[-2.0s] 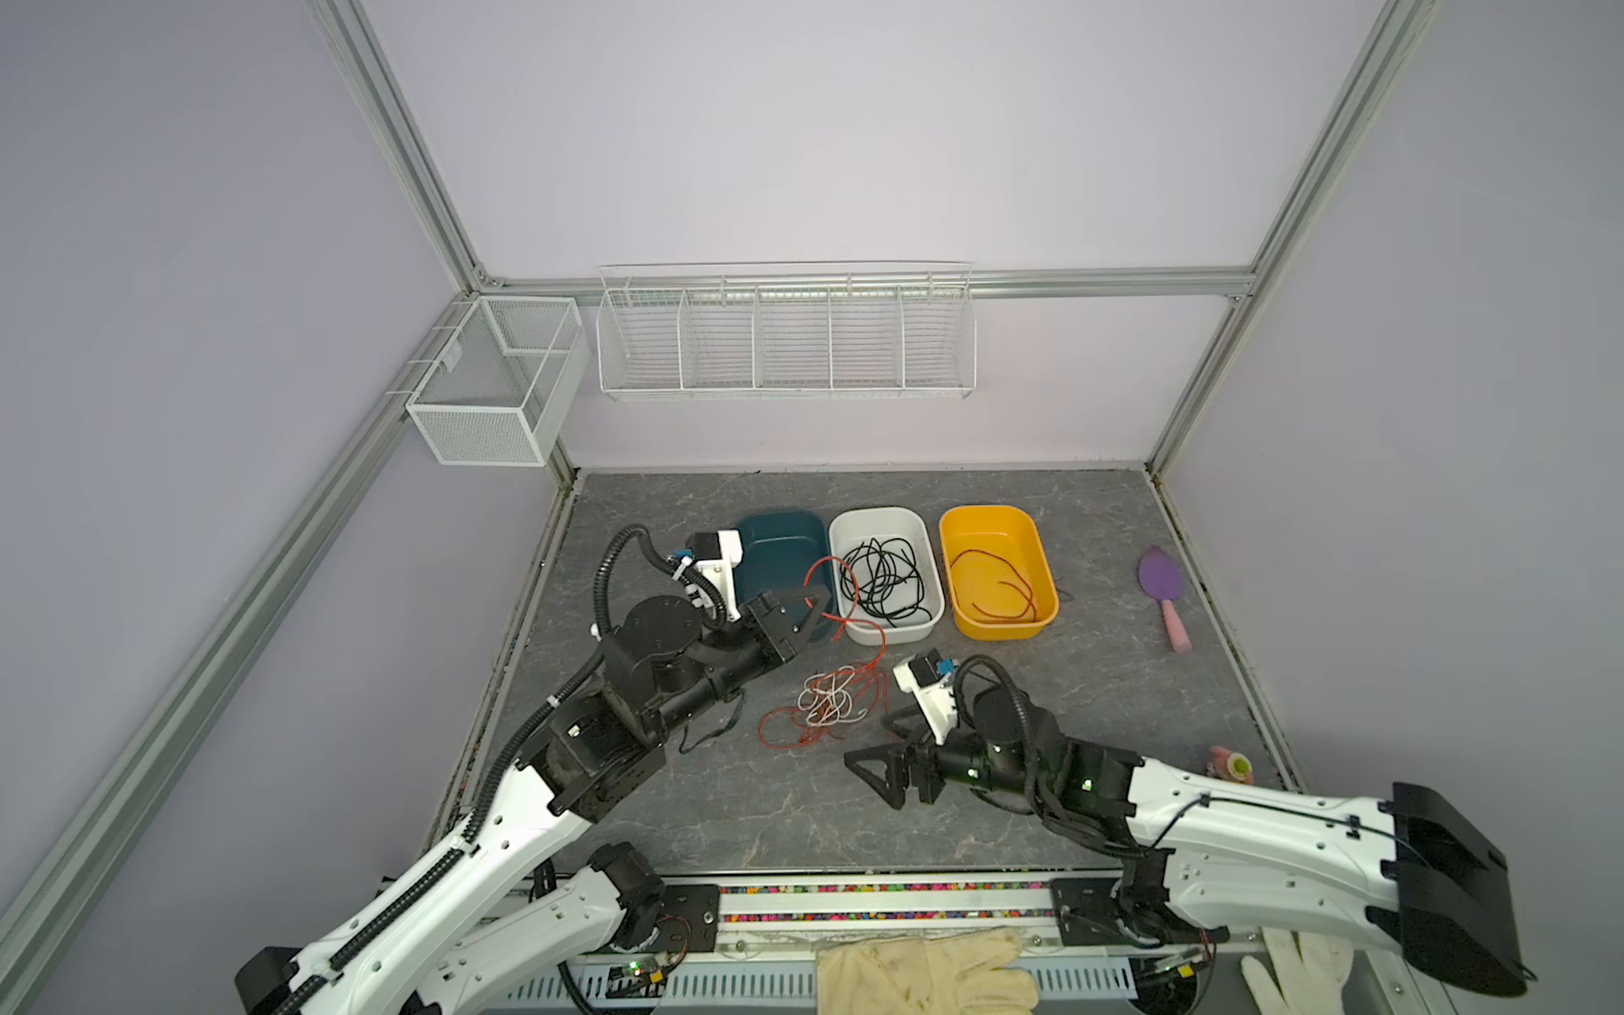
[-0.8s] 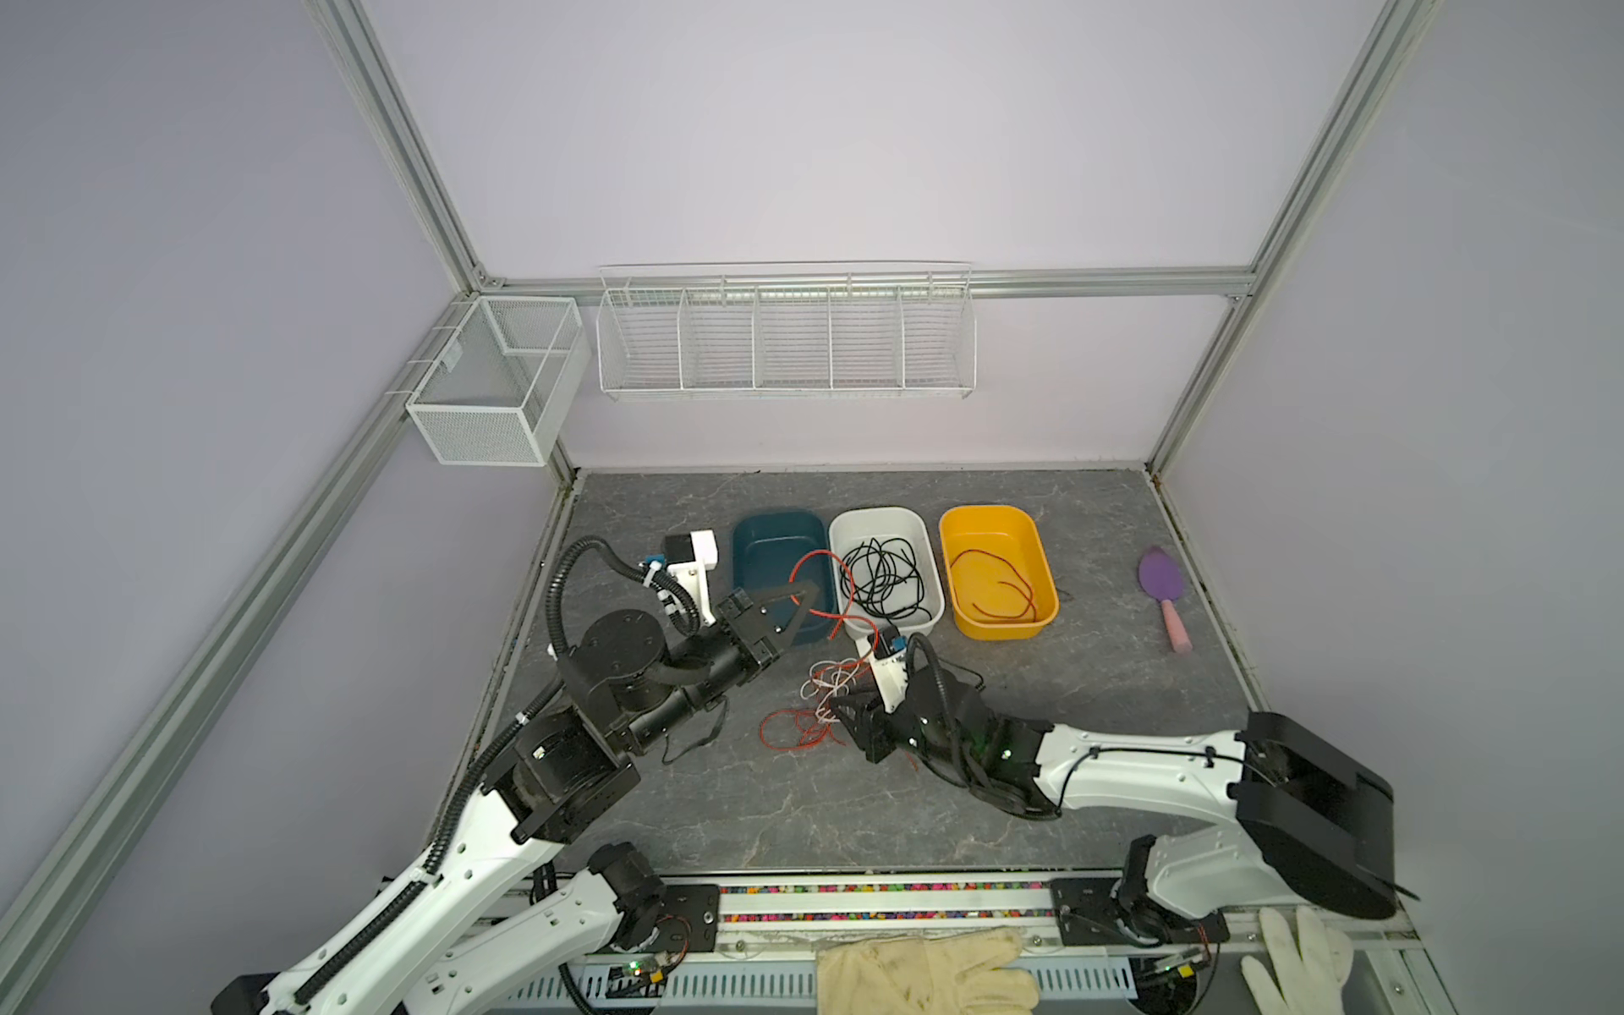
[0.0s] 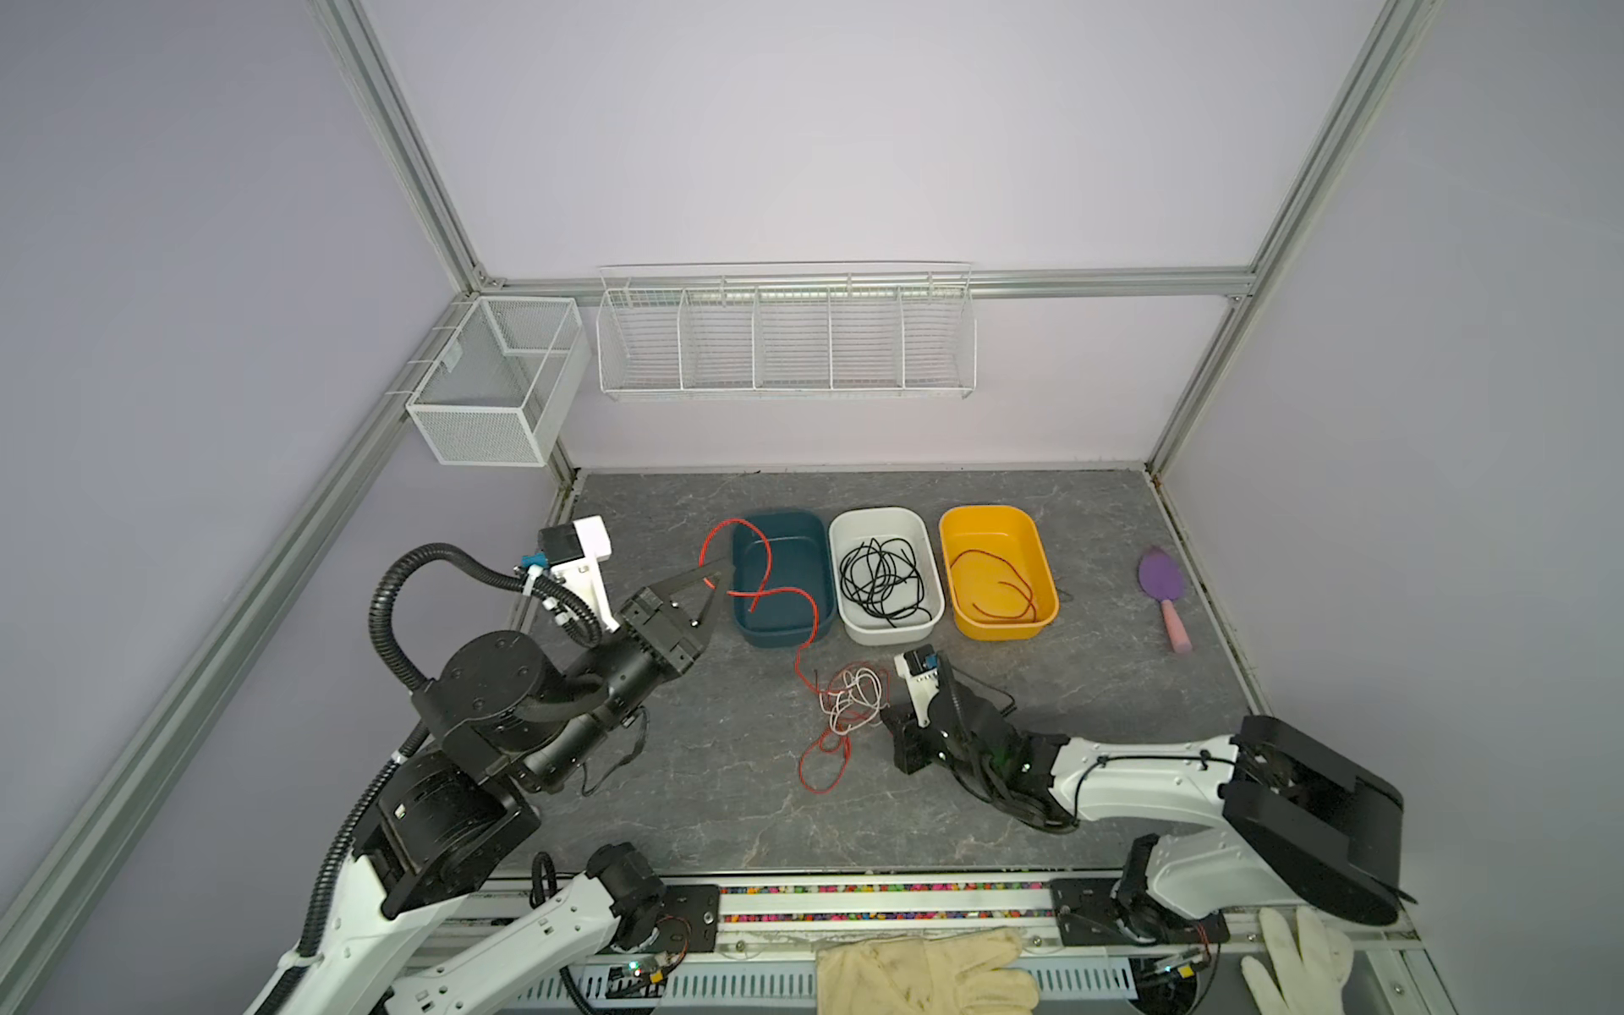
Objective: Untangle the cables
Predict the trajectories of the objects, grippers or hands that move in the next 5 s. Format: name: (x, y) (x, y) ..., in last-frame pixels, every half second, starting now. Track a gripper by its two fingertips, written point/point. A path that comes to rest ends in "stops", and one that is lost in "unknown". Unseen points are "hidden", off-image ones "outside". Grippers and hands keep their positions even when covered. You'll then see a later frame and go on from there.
red cable: (764, 596) (723, 561) (782, 579) (802, 571) (861, 533) (957, 492) (997, 497) (995, 543) (995, 568) (993, 582) (992, 584)
white cable: (858, 690) (886, 703) (903, 710) (916, 716) stops
left gripper: (708, 579)/(716, 589) (680, 553)/(688, 563) (759, 540)/(764, 553) (794, 538)/(799, 551) (864, 489)/(867, 502) (959, 449)/(962, 459) (1015, 449)/(1015, 459) (1012, 490)/(1012, 500) (1002, 519)/(1000, 529) (992, 539)/(987, 552) (990, 539)/(984, 556)
right gripper: (883, 713)/(891, 726) (908, 710)/(913, 723) (921, 700)/(931, 723) (934, 695)/(957, 746) (1035, 666)/(1050, 729) (1129, 667)/(1137, 738) (1155, 678)/(1162, 751) stops

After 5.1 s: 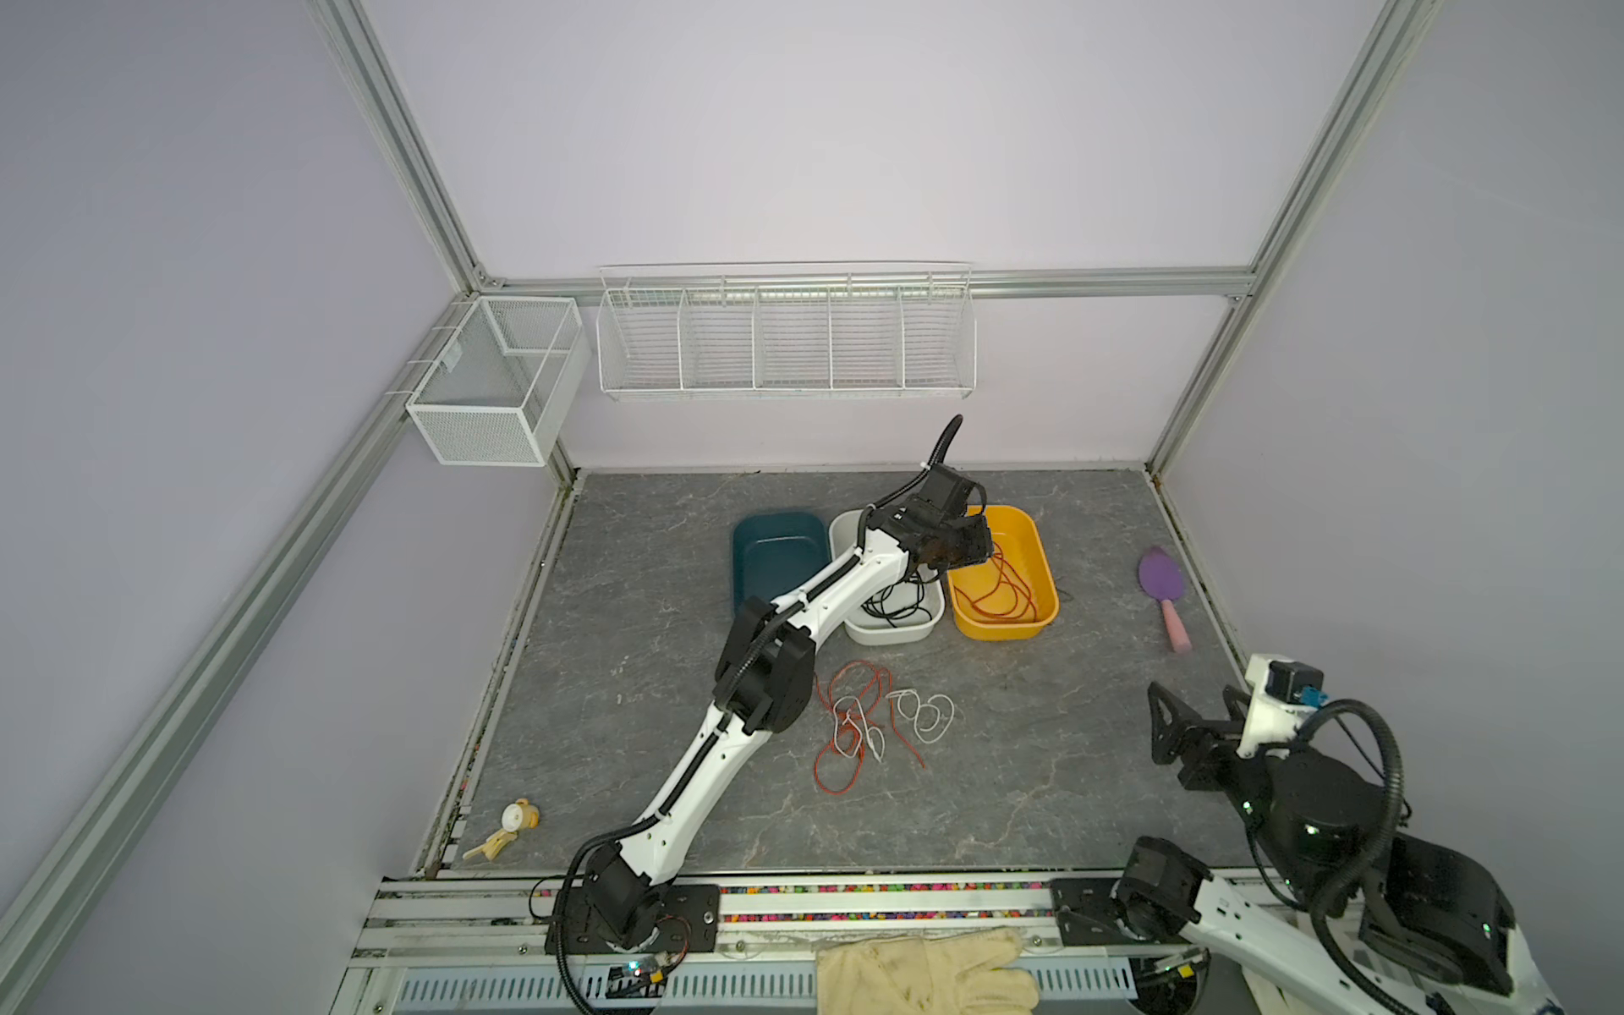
white cable: (924, 716) (924, 716) (924, 716) (924, 716) (924, 716) (924, 716) (924, 716) (924, 716) (923, 709) (916, 672) (875, 615)
left gripper: (990, 538)/(984, 556) (973, 512)/(968, 533) (916, 469)/(911, 497) (849, 543)/(844, 577) (793, 591)/(792, 633) (765, 607)/(769, 652) (759, 598)/(764, 647) (758, 596)/(763, 647) (755, 595)/(761, 647) (739, 588)/(751, 642) (701, 572)/(720, 631)
right gripper: (1149, 685)/(1157, 759) (1137, 686)/(1148, 758) (1086, 690)/(1104, 756) (992, 698)/(1012, 752) (921, 704)/(940, 746) (900, 705)/(915, 746) (897, 705)/(911, 744) (897, 705)/(909, 739) (905, 699)/(914, 726) (915, 672)/(921, 695) (871, 613)/(879, 632)

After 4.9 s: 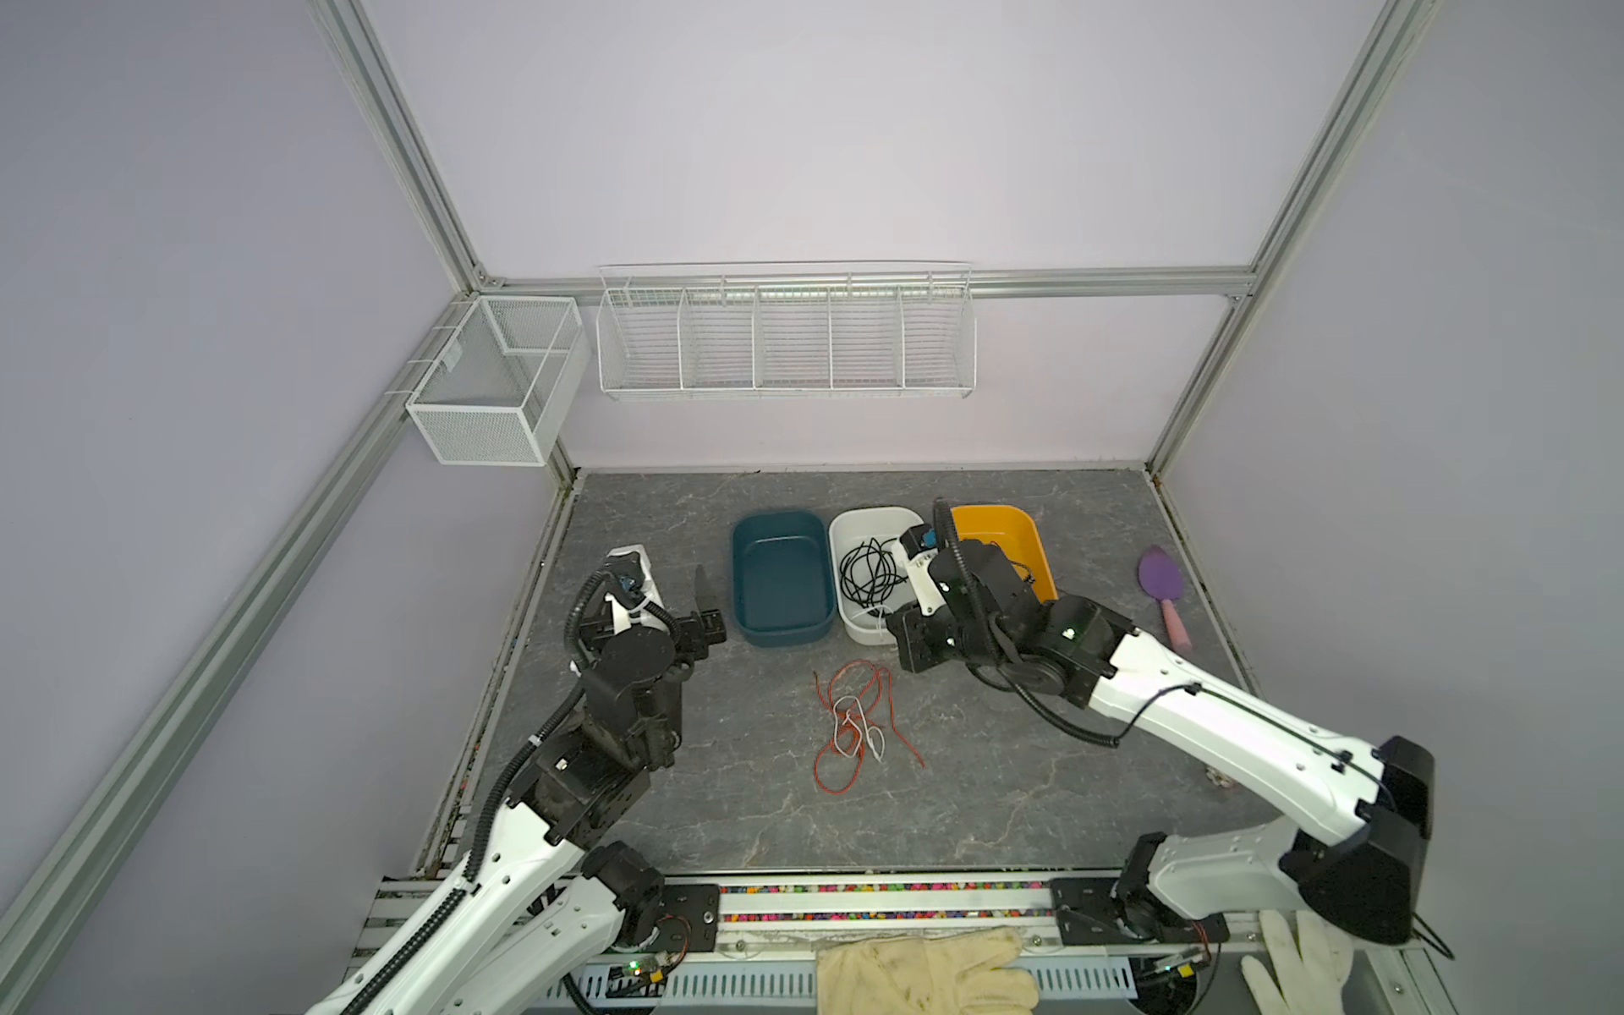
white cable: (896, 622) (792, 586) (769, 576) (779, 606) stops
left gripper: (703, 573)/(721, 632) (693, 568)/(716, 629) (693, 568)/(716, 629) (698, 571)/(721, 629) (703, 573)/(726, 632) (710, 579)/(731, 634) (713, 581)/(733, 637) (716, 581)/(736, 637) (716, 581)/(736, 637) (716, 581)/(736, 637) (738, 586)/(751, 634)
right gripper: (891, 622)/(898, 642) (794, 576)/(802, 594) (776, 556)/(784, 576) (779, 563)/(789, 589) (787, 573)/(799, 604) (827, 632)/(848, 657) (840, 688)/(858, 716) (840, 693)/(858, 721) stops

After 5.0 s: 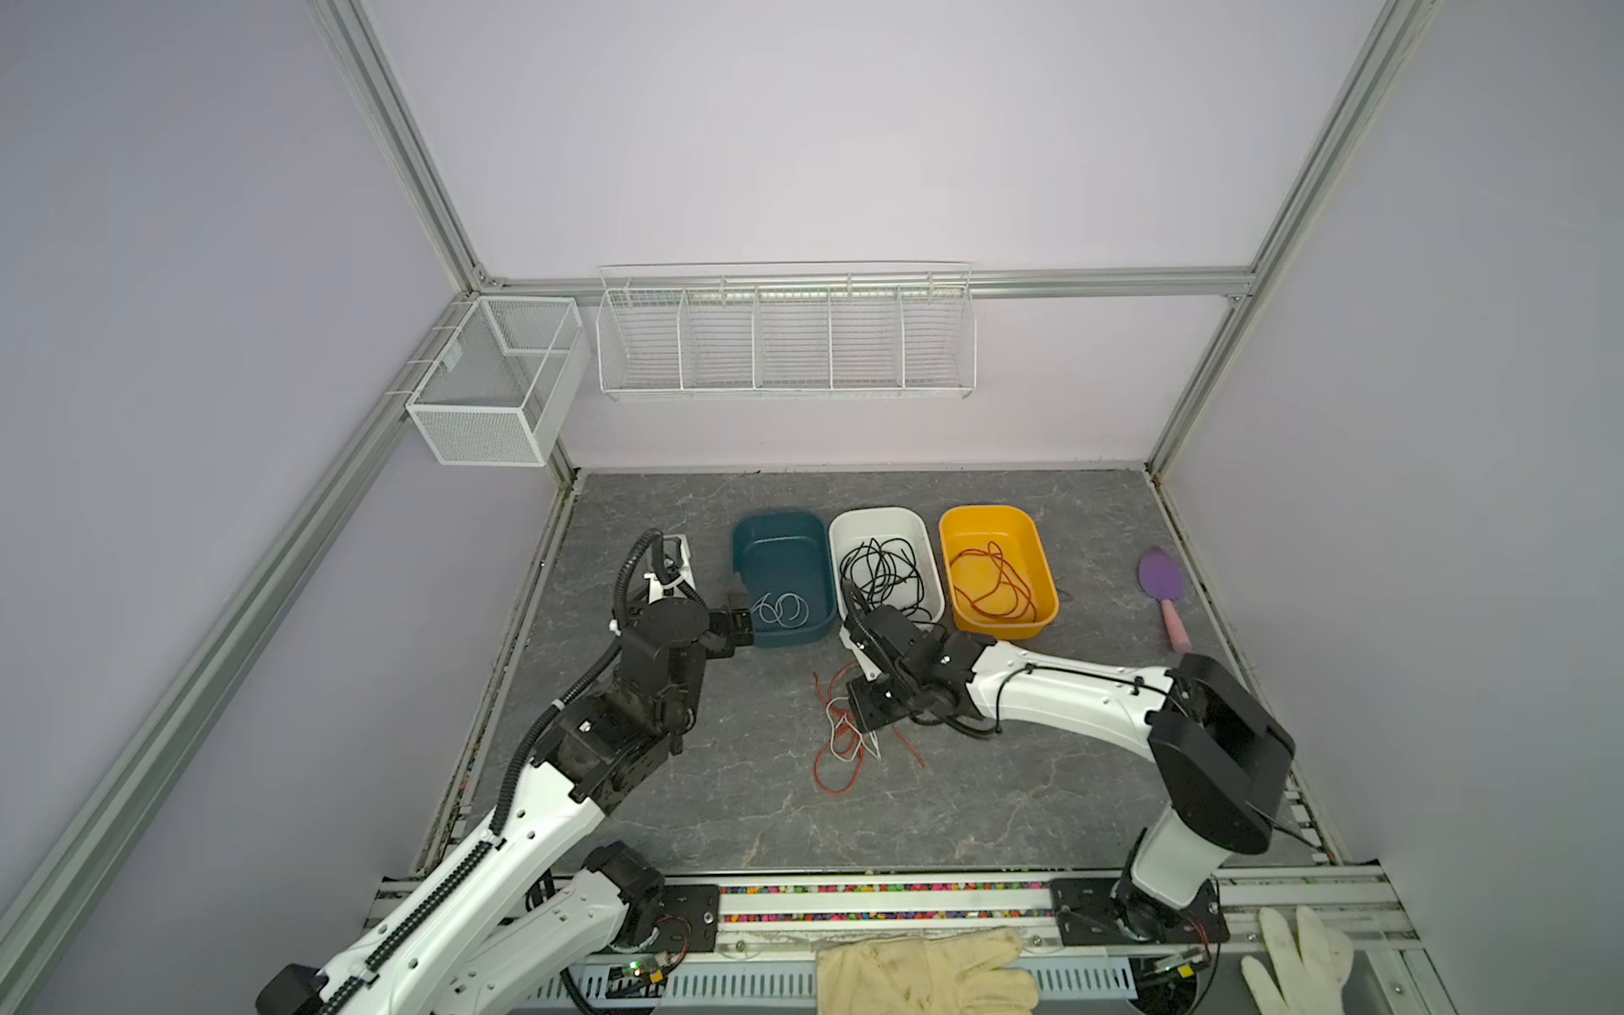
white cable: (855, 726) (848, 708) (851, 677) (850, 641) (846, 602) (825, 591) (799, 588) (782, 596) stops
left gripper: (738, 586)/(751, 634) (764, 594)/(769, 639) (767, 637)/(771, 678) (774, 672)/(776, 710) (782, 702)/(785, 738) (784, 712)/(786, 747) (784, 716)/(785, 752) (788, 717)/(788, 753) (792, 714)/(792, 749) (800, 709)/(800, 744) (806, 704)/(806, 738)
right gripper: (850, 698)/(858, 721) (855, 672)/(863, 693) (861, 643)/(868, 662) (859, 611)/(867, 628) (854, 575)/(861, 593) (831, 558)/(839, 577) (805, 546)/(813, 565) (789, 548)/(806, 572) (813, 573)/(833, 599) (846, 610)/(865, 638) (850, 639)/(864, 667)

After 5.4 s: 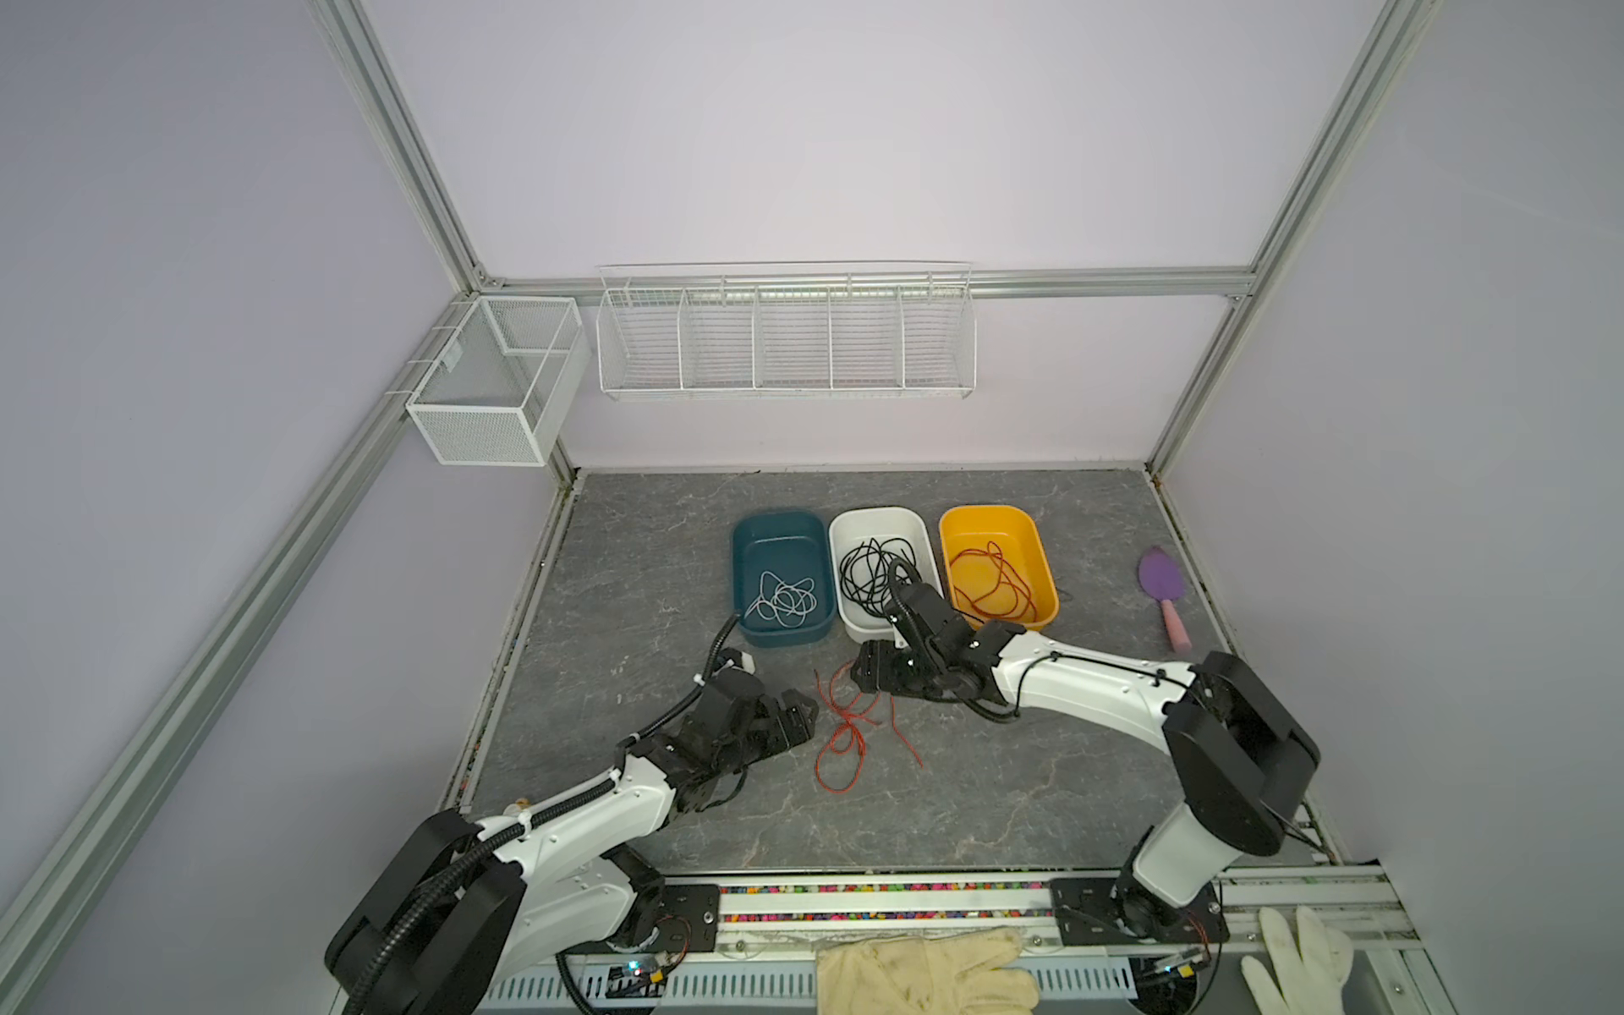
red cable: (865, 703) (865, 703) (863, 685) (893, 661) (951, 626) (992, 593) stops
left gripper: (812, 700)/(812, 733) (830, 695)/(830, 723) (840, 693)/(837, 718) (848, 699)/(845, 724) stops
right gripper: (853, 662)/(863, 690) (863, 670)/(870, 693) (878, 655)/(881, 678) (914, 639)/(919, 665) (966, 618)/(970, 645) (1014, 577)/(1017, 601) (1024, 557)/(1025, 575) (1015, 547)/(1015, 562) (999, 552)/(999, 568) (996, 559)/(996, 576) (995, 558)/(992, 581)

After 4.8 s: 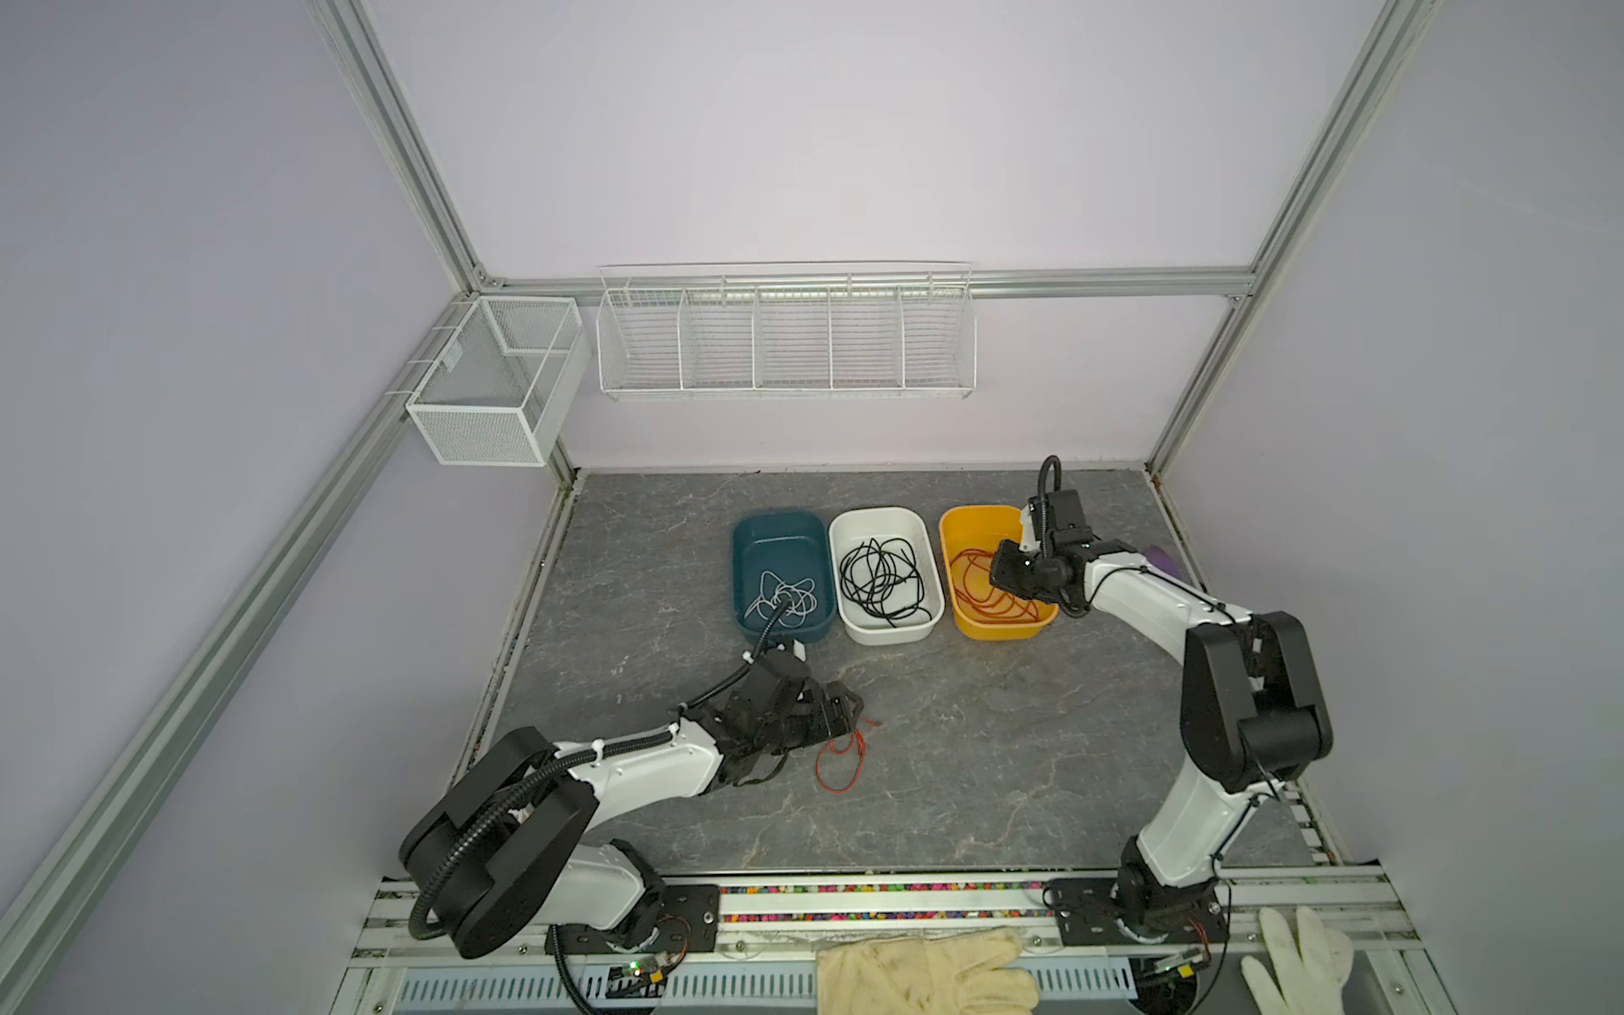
left gripper: (858, 698)/(853, 726) (852, 707)/(848, 732) (840, 707)/(838, 734) (820, 693)/(819, 728) (798, 683)/(799, 724) (783, 687)/(787, 727) (775, 690)/(780, 732) (779, 695)/(783, 737) (789, 705)/(791, 744) (799, 713)/(798, 750) (802, 713)/(799, 751)
right gripper: (995, 563)/(995, 581) (998, 548)/(992, 573) (981, 568)/(979, 597) (933, 643)/(947, 676) (900, 694)/(920, 733) (875, 712)/(894, 750) (857, 709)/(874, 747) (848, 708)/(865, 742) stops

